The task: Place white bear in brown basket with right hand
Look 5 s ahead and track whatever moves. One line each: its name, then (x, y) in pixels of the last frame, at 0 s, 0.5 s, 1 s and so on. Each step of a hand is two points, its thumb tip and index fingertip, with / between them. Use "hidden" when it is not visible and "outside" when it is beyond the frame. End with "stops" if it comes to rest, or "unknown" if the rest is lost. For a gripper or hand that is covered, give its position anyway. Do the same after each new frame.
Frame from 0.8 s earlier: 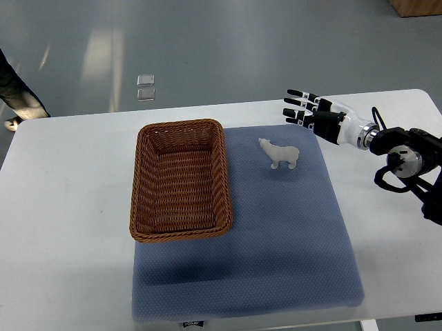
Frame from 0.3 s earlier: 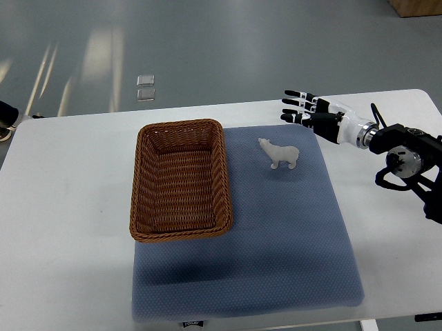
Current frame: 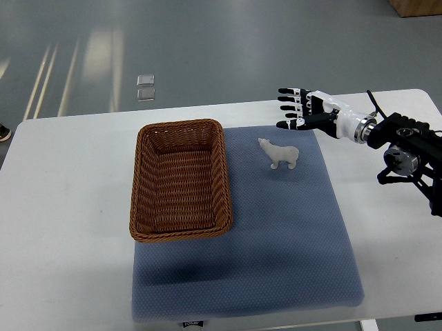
white toy bear: (280, 153) (280, 153) (279, 151) (276, 150) (263, 141) (228, 129) (187, 139) (169, 158) (152, 176) (156, 179) (158, 181)
white and black robot hand: (277, 125)/(278, 90) (276, 155)/(264, 113) (275, 158)/(267, 127) (271, 159)/(267, 137) (261, 149)/(256, 131) (229, 139)/(221, 120) (192, 151)/(179, 125) (181, 168)/(165, 127) (171, 185)/(151, 129) (202, 145)/(197, 99) (234, 119)/(237, 91)

